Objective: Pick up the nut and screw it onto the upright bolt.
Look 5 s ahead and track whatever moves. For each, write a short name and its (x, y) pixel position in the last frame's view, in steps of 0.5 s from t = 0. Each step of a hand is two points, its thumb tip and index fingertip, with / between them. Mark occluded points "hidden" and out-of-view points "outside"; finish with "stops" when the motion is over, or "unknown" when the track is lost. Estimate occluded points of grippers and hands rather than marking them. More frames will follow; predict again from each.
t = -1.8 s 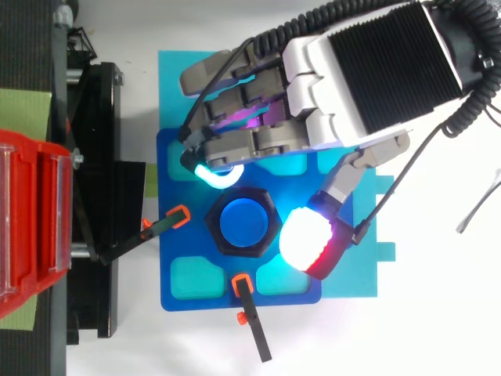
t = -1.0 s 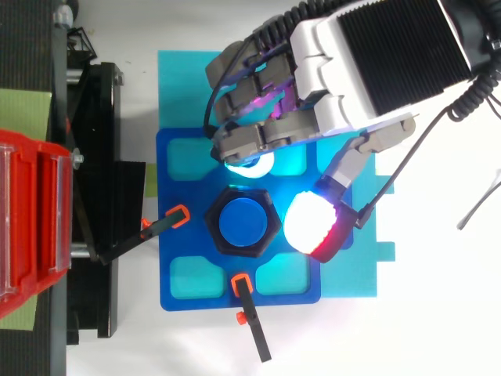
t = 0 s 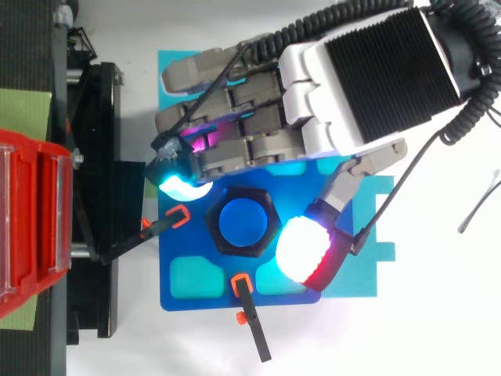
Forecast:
five-fingered robot hand: (294, 262)/(177, 189) (292, 271)/(192, 199) (293, 265)/(205, 189) (293, 256)/(213, 183) (293, 242)/(227, 177) (295, 234)/(241, 170) (295, 233)/(193, 168) (286, 270)/(175, 199) (291, 265)/(189, 195) (296, 260)/(202, 191) (297, 248)/(209, 183)

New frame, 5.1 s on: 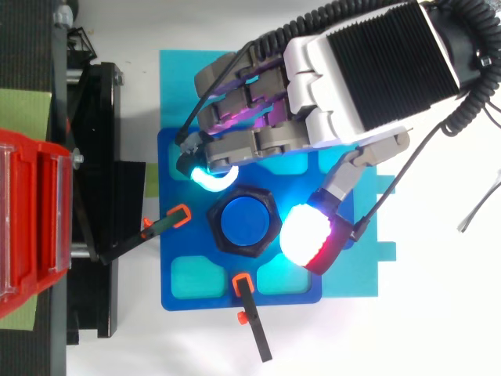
five-fingered robot hand: (297, 246)/(210, 181) (299, 245)/(222, 175) (301, 246)/(238, 175) (301, 239)/(230, 170) (344, 215)/(260, 141) (397, 187)/(300, 107) outside (499, 153)/(423, 83) (499, 139)/(425, 76) (499, 129)/(424, 72) (499, 129)/(425, 73)

